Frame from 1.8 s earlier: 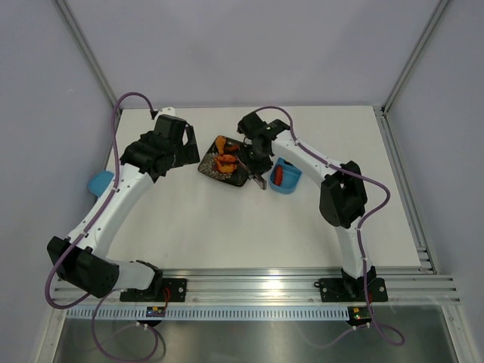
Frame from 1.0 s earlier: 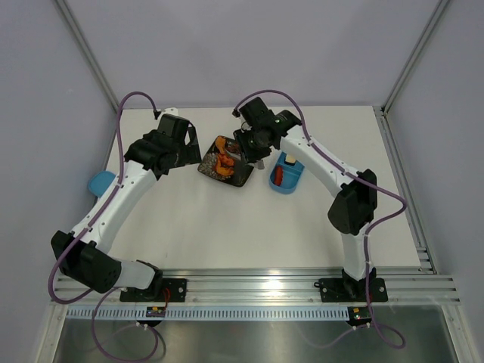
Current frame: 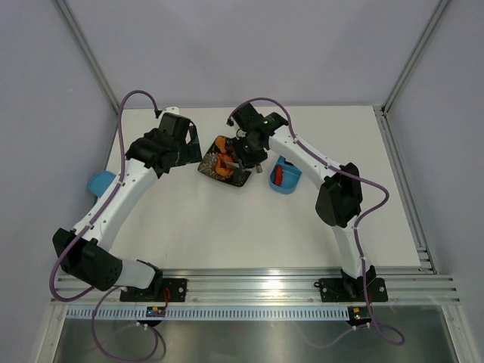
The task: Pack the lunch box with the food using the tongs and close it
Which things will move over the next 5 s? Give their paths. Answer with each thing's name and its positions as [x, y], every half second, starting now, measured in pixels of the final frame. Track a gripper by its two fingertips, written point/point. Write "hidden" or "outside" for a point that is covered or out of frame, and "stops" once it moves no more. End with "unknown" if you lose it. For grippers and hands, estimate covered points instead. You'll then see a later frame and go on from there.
metal tongs: [241, 164] [240, 163] [243, 166] [250, 162] [252, 162] [258, 158] [279, 165] [299, 179] [299, 184] stops
red-orange shrimp: [226, 160] [226, 160] [228, 161] [235, 153] [238, 152] [246, 147] [269, 152] [291, 168] [292, 176] [289, 177] [287, 177]
robot's right gripper: [242, 171]/[252, 166] [240, 169]/[248, 164] [245, 174]/[253, 170] [251, 168]/[259, 164] [251, 167]/[259, 164] [255, 162]/[264, 159] [281, 168]/[291, 166] [300, 188]/[310, 187] [297, 188]/[307, 188] [293, 189]/[303, 189] [292, 188]/[303, 189]

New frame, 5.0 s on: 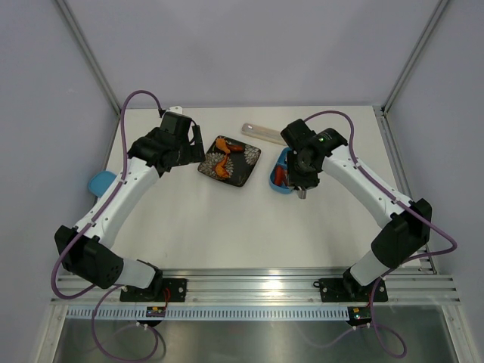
metal tongs: [296, 183] [295, 181] [296, 178] [298, 173] [296, 171] [296, 171] [296, 166] [295, 171] [298, 158] [331, 155] [344, 160]
robot's right gripper: [292, 188]/[303, 189] [292, 186]/[304, 186] [290, 184]/[306, 185] [296, 181]/[301, 181] [296, 178]/[301, 178] [295, 178]/[300, 178] [293, 171]/[299, 171] [293, 179]/[298, 179] [294, 165]/[300, 165] [328, 163]/[333, 164] [338, 166]/[350, 170]

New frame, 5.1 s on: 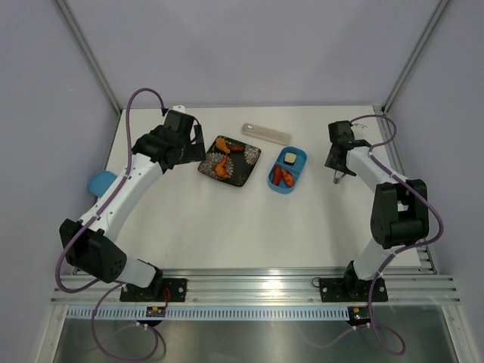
metal tongs: [346, 160] [344, 172] stops
blue lunch box lid: [112, 188] [112, 188] [112, 188] [112, 188] [112, 188] [127, 187] [152, 187] [159, 192] [159, 191] [160, 187] [162, 187]
robot's left gripper: [170, 158]/[198, 155] [149, 166]/[176, 158] [129, 182]/[148, 175] [125, 192]/[138, 184] [130, 189]/[137, 184] [136, 185]/[136, 185] [171, 193]/[171, 193] [166, 193]/[181, 189] [169, 193]/[177, 190] [175, 192]/[175, 192] [175, 184]/[175, 184]
robot's right gripper: [336, 167]/[351, 172] [331, 167]/[353, 174] [327, 159]/[349, 167] [326, 154]/[349, 162] [325, 152]/[347, 160] [323, 152]/[346, 161] [323, 152]/[345, 161] [323, 157]/[346, 166] stops

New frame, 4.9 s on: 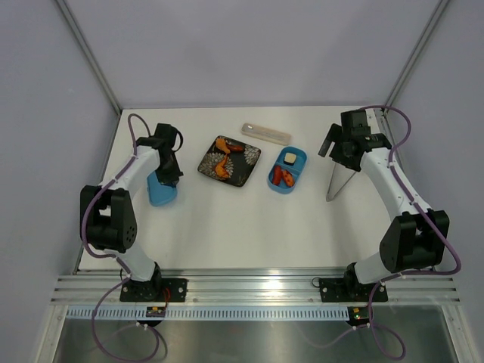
blue lunch box lid: [161, 187] [169, 189] [172, 188] [172, 189] [172, 190] [172, 191] [172, 191] [172, 189] [182, 182] [221, 158] [252, 164]
robot's left gripper: [174, 185]/[174, 185] [180, 184]/[180, 183] [181, 182]/[181, 182] [181, 184]/[182, 184] [181, 184]/[181, 184] [181, 185]/[181, 185] [181, 184]/[181, 184] [181, 183]/[181, 183] [158, 167]/[184, 160] [171, 159]/[196, 155] [221, 163]/[246, 171]
robot's right gripper: [324, 155]/[347, 165] [282, 147]/[303, 155] [258, 151]/[278, 161] [219, 164]/[233, 181] [194, 168]/[206, 186] [185, 175]/[197, 192] [178, 180]/[187, 192] [181, 185]/[183, 188] [188, 178]/[190, 180] [236, 143]/[240, 145] [256, 156]/[259, 157]

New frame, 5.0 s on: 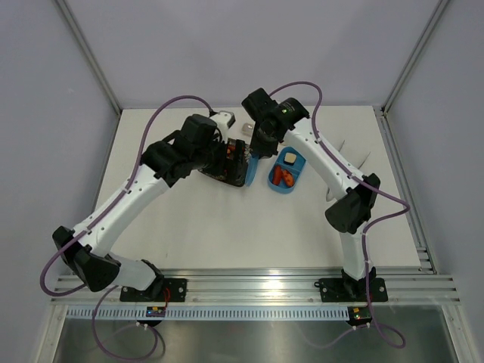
blue lunch box lid: [253, 165] [248, 161] [244, 164] [242, 163] [242, 159] [245, 139] [260, 123] [264, 116] [265, 114] [270, 113] [290, 119]
robot's left gripper: [218, 163]/[244, 171] [239, 171]/[260, 178] [246, 163]/[257, 167] [247, 161]/[250, 162] [244, 163]/[247, 164] [231, 144]/[234, 144] [246, 125]/[247, 124] [247, 120]/[247, 118] [245, 119]/[245, 117] [243, 118]/[243, 116] [229, 130]/[236, 114]
robot's right gripper: [256, 156]/[259, 157] [254, 155]/[258, 156] [251, 156]/[255, 157] [249, 151]/[252, 153] [245, 146]/[262, 156] [274, 138]/[291, 150] [264, 133]/[275, 145] [262, 122]/[266, 130] [263, 119]/[266, 125] [265, 120]/[266, 122] [290, 124]/[291, 125]

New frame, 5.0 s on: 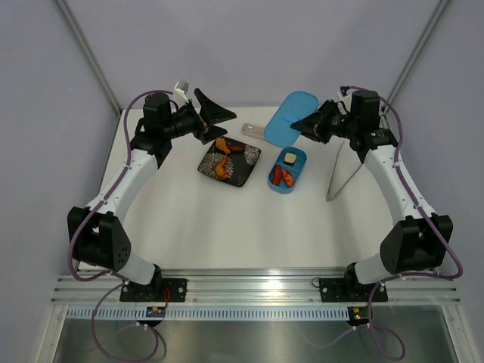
blue lunch box lid: [291, 119] [289, 152] [287, 162] [286, 165] [286, 161] [286, 160] [286, 162] [286, 163] [290, 167] [294, 170] [295, 174]
robot's left gripper: [227, 130]/[235, 114] [218, 139]/[231, 126] [217, 144]/[230, 131] [217, 144]/[230, 131] [217, 144]/[230, 131] [217, 144]/[230, 131] [217, 144]/[231, 132] [217, 144]/[231, 132] [217, 145]/[231, 132] [217, 150]/[230, 137] [217, 151]/[230, 138]
robot's right gripper: [292, 127]/[293, 129] [292, 157]/[294, 158] [290, 167]/[292, 169] [289, 169]/[291, 171] [289, 165]/[290, 167] [289, 165]/[290, 166] [289, 167]/[290, 169] [289, 168]/[290, 170] [288, 169]/[296, 177] [291, 169]/[304, 181] [298, 170]/[314, 181]

